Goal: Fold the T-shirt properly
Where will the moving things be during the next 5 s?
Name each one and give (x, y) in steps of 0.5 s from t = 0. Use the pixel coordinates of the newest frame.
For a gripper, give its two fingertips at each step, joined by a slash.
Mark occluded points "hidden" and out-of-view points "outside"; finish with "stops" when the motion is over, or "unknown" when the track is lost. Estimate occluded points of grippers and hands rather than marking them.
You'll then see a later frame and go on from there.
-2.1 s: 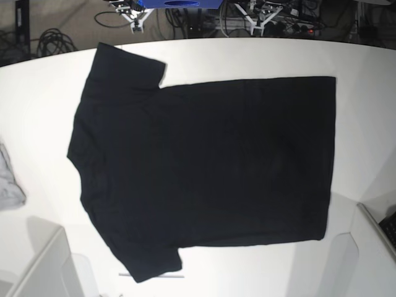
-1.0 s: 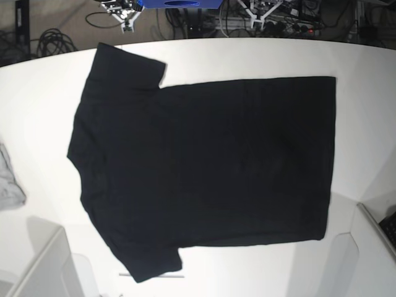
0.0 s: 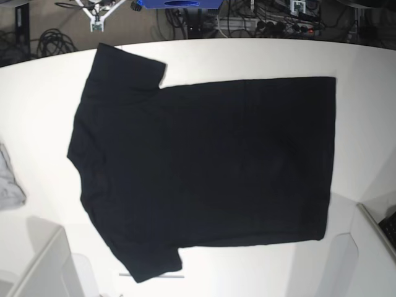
robot's left gripper: (289, 4)/(289, 4) (303, 20)/(303, 20) (341, 47)/(341, 47) (353, 60)/(349, 61) (370, 64)/(350, 69) (378, 61)/(358, 64) (372, 69)/(351, 71) (357, 73)/(338, 77) (350, 81)/(333, 87) (333, 89)/(316, 94) (322, 92)/(322, 93)
robot's right gripper: (106, 11)/(105, 11) (78, 24)/(78, 23) (64, 59)/(64, 59) (99, 88)/(88, 84) (75, 94)/(65, 83) (90, 89)/(79, 80) (102, 92)/(91, 84) (96, 83)/(96, 83) stops

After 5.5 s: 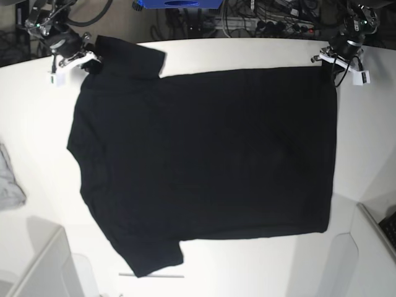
black T-shirt: (199, 155) (199, 149) (199, 147) (199, 150) (200, 156) (201, 163) (203, 166) (203, 173) (203, 176) stops
robot's left gripper: (324, 83)/(324, 83) (327, 72)/(326, 72) (330, 85)/(330, 85) (334, 95)/(333, 95) (333, 107)/(333, 107) (339, 111)/(338, 111) (338, 117)/(338, 118) (341, 127)/(340, 127) (338, 134)/(337, 134) (336, 145)/(335, 145) (333, 149)/(332, 149)
robot's right gripper: (94, 75)/(93, 75) (90, 70)/(89, 70) (89, 84)/(89, 84) (92, 105)/(92, 105) (91, 126)/(91, 125) (95, 139)/(94, 138) (105, 149)/(105, 149) (103, 163)/(103, 162) (106, 172)/(106, 172) (107, 183)/(106, 183) (113, 190)/(112, 189)

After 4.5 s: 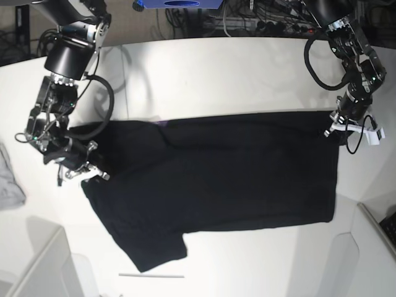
robot's left gripper: (336, 145)/(335, 145) (333, 149)/(332, 149) (335, 146)/(334, 146) (335, 146)/(334, 147) (352, 142)/(338, 154) (349, 109)/(335, 121) (345, 109)/(333, 122) (342, 118)/(331, 131) (341, 121)/(331, 135) (334, 124)/(333, 126) (336, 120)/(335, 121)
robot's right gripper: (107, 183)/(106, 183) (113, 190)/(112, 189) (117, 192)/(116, 192) (111, 188)/(110, 188) (90, 191)/(81, 181) (101, 140)/(90, 126) (92, 130)/(85, 117) (88, 130)/(85, 116) (86, 146)/(84, 128) (79, 148)/(77, 132) (75, 140)/(75, 139)

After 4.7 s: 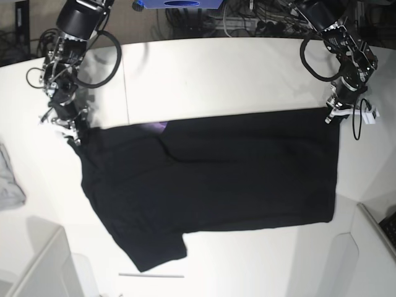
black T-shirt: (204, 177) (208, 170) (205, 152) (203, 135) (203, 123) (203, 118) stops
robot's left gripper: (333, 125)/(333, 125) (341, 115)/(340, 116) (343, 100)/(342, 101) (345, 84)/(344, 84) (340, 68)/(339, 68) (340, 59)/(339, 60) (343, 58)/(337, 61) (388, 65)/(373, 76) (375, 97)/(372, 98) (369, 110)/(369, 110) (367, 106)/(367, 106)
robot's right gripper: (77, 145)/(76, 138) (76, 140)/(76, 139) (71, 123)/(70, 122) (69, 98)/(68, 97) (69, 84)/(68, 83) (69, 78)/(68, 77) (71, 79)/(67, 71) (44, 95)/(39, 85) (76, 165)/(69, 156) (95, 192)/(85, 183) (104, 199)/(89, 193)

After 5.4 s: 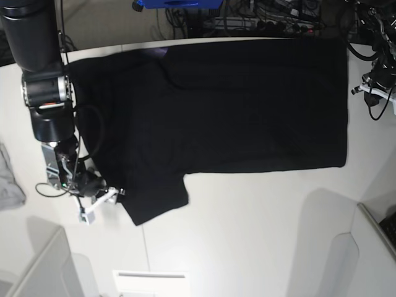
black T-shirt: (204, 115) (204, 115) (204, 115) (204, 115) (204, 115) (204, 115) (204, 115) (205, 114) (205, 113) (205, 110) (203, 103)
robot's left gripper: (368, 107)/(367, 107) (367, 107)/(367, 107) (380, 119)/(373, 122) (372, 141)/(352, 151) (352, 158)/(332, 167) (343, 169)/(331, 175) (330, 171)/(330, 171) (337, 173)/(336, 173) (343, 170)/(342, 170) (346, 159)/(345, 159) (344, 143)/(343, 143)
robot's right gripper: (121, 202)/(104, 197) (120, 199)/(111, 197) (120, 198)/(119, 198) (120, 198)/(120, 198) (120, 199)/(120, 199) (120, 199)/(120, 199) (121, 199)/(121, 199) (109, 202)/(109, 202) (105, 199)/(105, 199) (93, 189)/(92, 189) (85, 174)/(84, 174)

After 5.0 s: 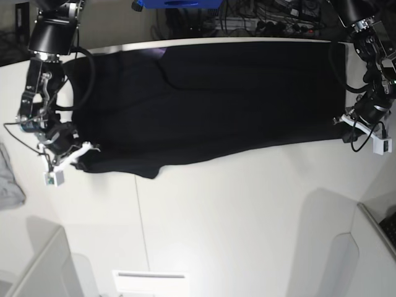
black T-shirt: (203, 103) (202, 95) (200, 89) (201, 85) (202, 83) (202, 82) (203, 82) (203, 82) (203, 86) (201, 105) (199, 111)
robot's left gripper: (344, 143)/(343, 143) (342, 133)/(341, 133) (340, 123)/(339, 123) (347, 110)/(346, 110) (346, 101)/(345, 101) (344, 89)/(343, 89) (351, 89)/(337, 88) (347, 90)/(347, 90) (329, 82)/(329, 82) (323, 106)/(323, 106) (332, 123)/(332, 123)
robot's right gripper: (85, 174)/(84, 174) (74, 157)/(73, 157) (74, 138)/(74, 138) (75, 127)/(75, 127) (73, 109)/(72, 109) (74, 102)/(73, 102) (82, 97)/(69, 95) (78, 100)/(75, 100) (97, 99)/(97, 99) (93, 120)/(93, 120) (90, 130)/(89, 130)

